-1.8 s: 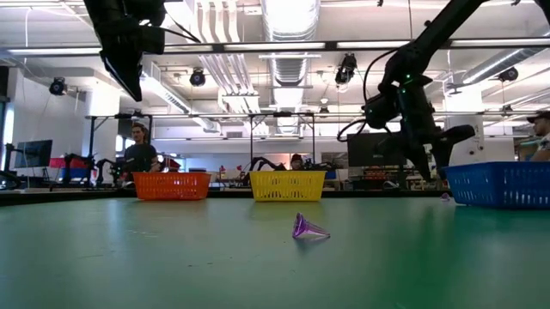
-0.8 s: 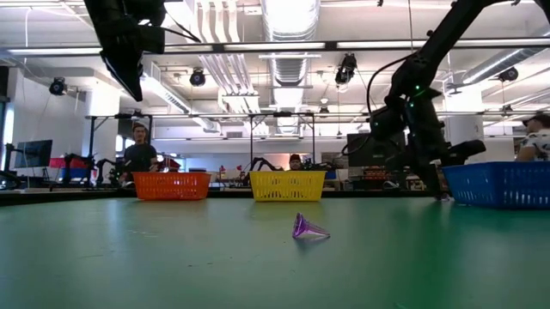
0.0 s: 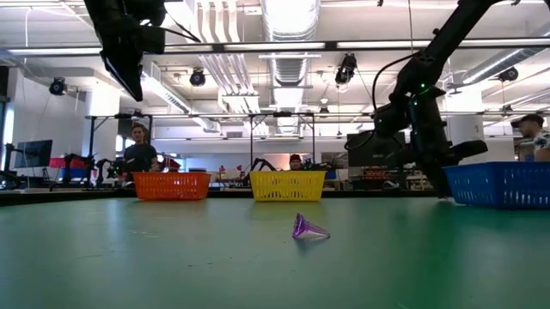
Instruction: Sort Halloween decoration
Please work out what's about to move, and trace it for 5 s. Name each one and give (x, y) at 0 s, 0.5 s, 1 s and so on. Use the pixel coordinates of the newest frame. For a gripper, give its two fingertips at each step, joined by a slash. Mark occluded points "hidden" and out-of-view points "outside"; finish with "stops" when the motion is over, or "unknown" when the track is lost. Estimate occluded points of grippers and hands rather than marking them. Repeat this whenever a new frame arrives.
small purple spider ring: (444, 197) (440, 197) (426, 183) (412, 170) (369, 159) (325, 147) (280, 133) (237, 130) (202, 141) (187, 152) hidden
robot's right gripper: (448, 200)/(450, 200) (442, 195)/(442, 195) (437, 184)/(437, 184) (414, 171)/(414, 171) (370, 161)/(371, 161) (328, 143)/(328, 143) (289, 128)/(289, 128) (239, 128)/(239, 129) (204, 138)/(204, 138) (192, 148)/(192, 148) (196, 152)/(196, 153)

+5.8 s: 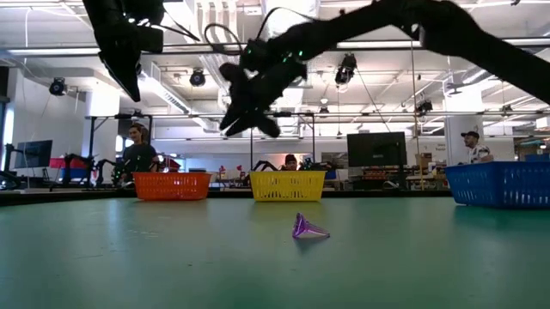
robot's right gripper: (220, 129)/(224, 134) (279, 99)/(284, 104) (308, 77)/(318, 84) (324, 27)/(340, 40) outside outside outside outside outside outside outside

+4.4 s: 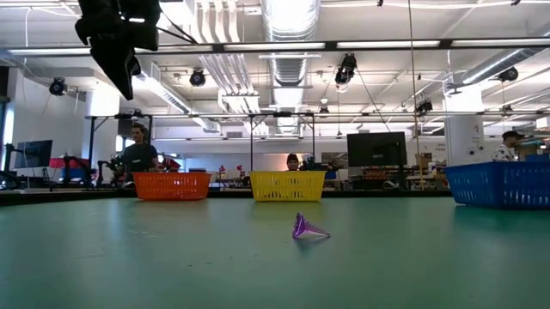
small purple spider ring: hidden hidden hidden hidden hidden hidden hidden (480, 161) (408, 155) (325, 143) (285, 122)
robot's left gripper: (130, 99)/(128, 96) (129, 99)/(127, 96) (129, 99)/(127, 96) (129, 99)/(127, 96) (129, 99)/(127, 96) (129, 99)/(127, 96) (129, 99)/(127, 96) (130, 99)/(129, 96) (141, 97)/(140, 94) (136, 98)/(134, 96) (136, 98)/(134, 96)
robot's right gripper: outside outside outside outside outside outside outside outside (403, 146)/(404, 146) (323, 141)/(324, 141) (289, 128)/(290, 128)

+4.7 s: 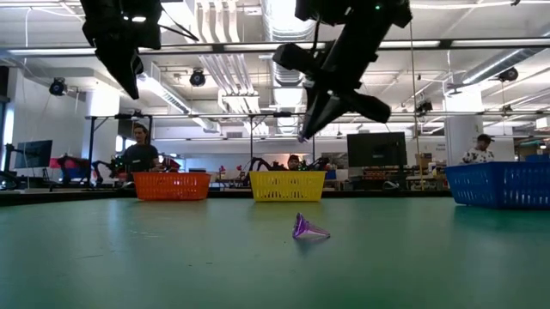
small purple spider ring: (302, 138) (274, 111) (248, 109) (223, 114) (198, 118) (191, 143) (192, 157) (194, 163) (193, 167) (193, 167) hidden
robot's right gripper: (308, 138)/(309, 139) (278, 115)/(278, 116) (260, 82)/(260, 82) (224, 90)/(225, 91) (201, 112)/(201, 112) (194, 143)/(195, 144) (199, 157)/(199, 158) (198, 161)/(199, 161) (198, 163)/(198, 163) (198, 163)/(198, 164) (194, 153)/(197, 155)

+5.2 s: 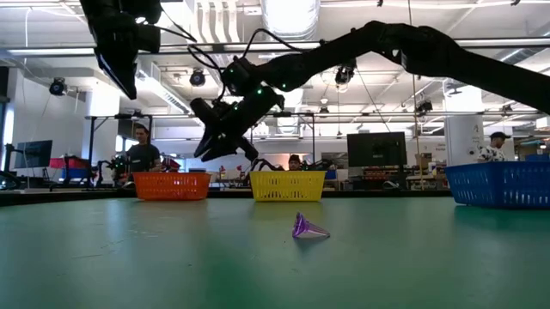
robot's left gripper: (133, 98)/(134, 96) (137, 94)/(137, 91) (95, 104)/(93, 97) (81, 104)/(72, 96) (112, 108)/(98, 95) (91, 137)/(61, 131) (54, 152)/(6, 147) (12, 196)/outside outside outside outside
robot's right gripper: (196, 153)/(201, 156) (235, 91)/(239, 95) (276, 51)/(281, 54) (280, 42)/(286, 46) (308, 49)/(314, 51) (316, 40)/(323, 42) (315, 39)/(322, 42) (312, 32)/(321, 36) stops

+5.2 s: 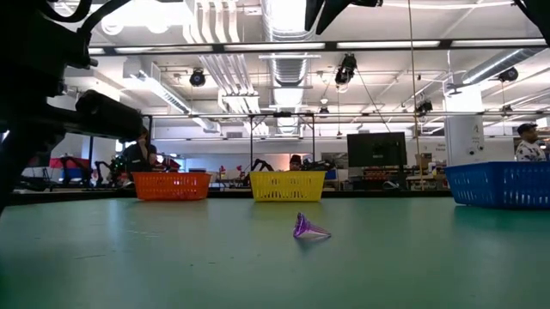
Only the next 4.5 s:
small black spider ring: hidden hidden hidden (76, 161) (164, 148) (214, 138) (253, 128) (257, 160) (260, 159) (245, 162)
robot's left gripper: outside outside outside (72, 152)/(72, 152) (162, 142)/(162, 142) (201, 144)/(201, 144) (246, 127)/(246, 127) (250, 156)/(250, 156) (254, 154)/(254, 154) (243, 159)/(242, 158)

